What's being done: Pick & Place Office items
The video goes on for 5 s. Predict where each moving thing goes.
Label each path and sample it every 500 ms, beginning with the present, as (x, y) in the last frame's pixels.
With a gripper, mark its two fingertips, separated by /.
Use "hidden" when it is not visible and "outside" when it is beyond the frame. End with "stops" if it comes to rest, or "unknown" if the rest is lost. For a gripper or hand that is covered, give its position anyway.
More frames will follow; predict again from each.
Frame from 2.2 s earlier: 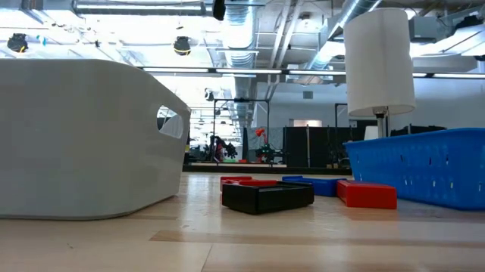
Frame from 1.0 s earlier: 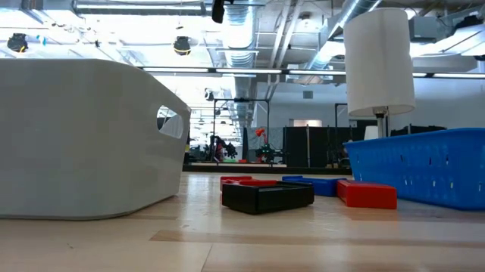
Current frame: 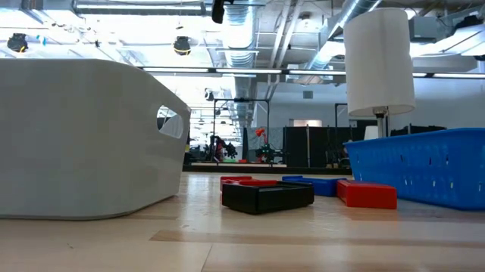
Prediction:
black plastic tray: hidden hidden hidden hidden (459, 53) (433, 84) (422, 133) (425, 171) (424, 185) stops
robot's left gripper: outside outside outside (185, 16)/(193, 2) (168, 7)/outside (172, 8)/outside (171, 7)/outside (171, 7)/outside (172, 7)/outside (184, 17)/outside (179, 8)/outside
robot's right gripper: outside outside outside outside (475, 9)/(483, 15) (454, 72)/(466, 74) (440, 130)/(450, 132) (430, 149)/(443, 152) (402, 126)/(433, 134) (321, 49)/(337, 66) (289, 26)/(306, 53)

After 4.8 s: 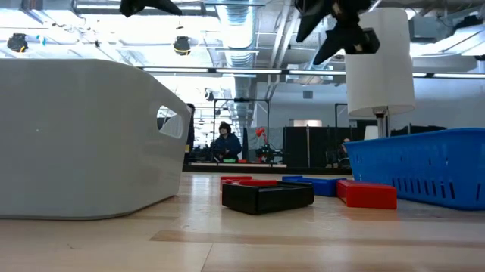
blue plastic tray: (314, 186) (314, 186) (314, 186) (314, 186) (314, 186) (314, 186) (311, 186) (295, 156) hidden hidden hidden
robot's left gripper: (183, 14)/outside (174, 1)/outside outside outside outside outside outside stops
robot's right gripper: (300, 42)/(315, 61) outside (281, 47)/(294, 59) (293, 117)/(309, 121) (294, 150)/(308, 150) (295, 175)/(308, 172) (292, 189)/(304, 185) (283, 172)/(291, 172) (298, 98)/(309, 100) (380, 82)/(400, 84) (444, 137)/(467, 138)

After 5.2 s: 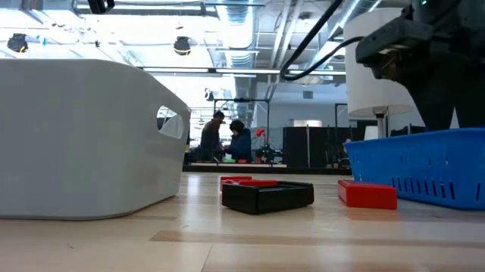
red plastic tray: (248, 187) (248, 187) (248, 187) (248, 187) (248, 187) (248, 187) (248, 187) (248, 187) (247, 185) (248, 165) (292, 105)
robot's right gripper: (439, 140)/(468, 142) (382, 112)/(411, 122) (296, 85)/(318, 101) (273, 124)/(298, 132) (238, 147)/(273, 158) (231, 152)/(269, 163) (225, 167)/(263, 177) (234, 199)/(273, 204) (248, 207)/(275, 209) (240, 168)/(254, 168) (279, 100)/(289, 99)

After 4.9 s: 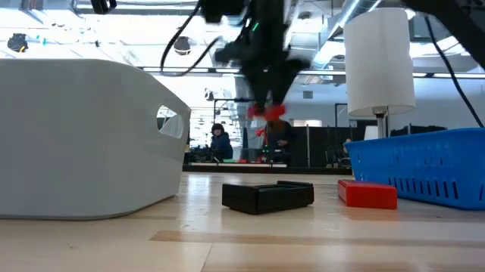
red plastic tray: (266, 112) (397, 76) (452, 122) (443, 159) stops
black plastic tray: (268, 197) (268, 197) (268, 197) (268, 197) (268, 197) (268, 197) (268, 197) (267, 196) (268, 195) (290, 173) (318, 141)
robot's right gripper: (262, 114)/(273, 113) (388, 81)/(400, 80) (445, 121)/(473, 121) (391, 113)/(427, 121) (297, 47)/(309, 81) (279, 90)/(253, 93) (283, 149)/(246, 144) (284, 202)/(253, 189) (286, 203)/(258, 193) (270, 165)/(256, 164) (336, 161)/(324, 161)

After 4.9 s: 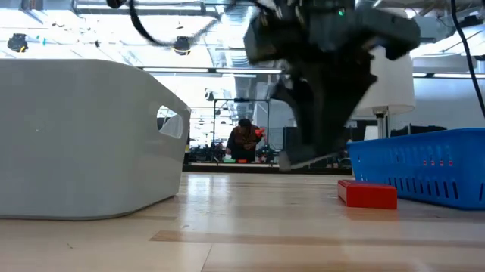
black plastic tray: (427, 186) (443, 186) stops
red plastic tray: (443, 159) (456, 161) stops
black plastic tray: (311, 152) (346, 97) (402, 118) (421, 134) (423, 147) hidden hidden hidden hidden hidden hidden
robot's right gripper: (318, 152)/(306, 153) (347, 98)/(344, 102) (402, 118)/(397, 121) (417, 127)/(414, 130) (395, 85)/(396, 97) (347, 37)/(351, 76) outside/(312, 67) (356, 129)/(343, 148) (352, 170)/(340, 171) (359, 186)/(345, 182) (349, 185)/(339, 181)

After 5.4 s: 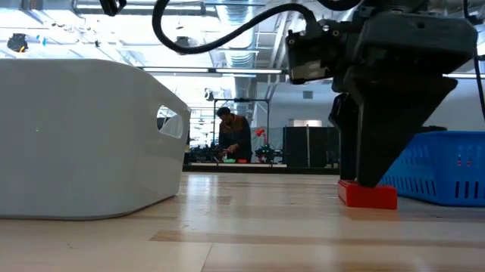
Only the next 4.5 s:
red plastic tray: (367, 194) (368, 195) (378, 188) (292, 110) (444, 51) (458, 116) (459, 118) (466, 154) stops
robot's right gripper: (360, 187)/(345, 182) (366, 211)/(349, 197) (368, 197)/(359, 191) (281, 112)/(292, 120) (421, 65)/(427, 73) (442, 130)/(461, 114) (440, 118)/(460, 109) (438, 118)/(457, 102) (450, 129)/(464, 119) (436, 143)/(450, 138)

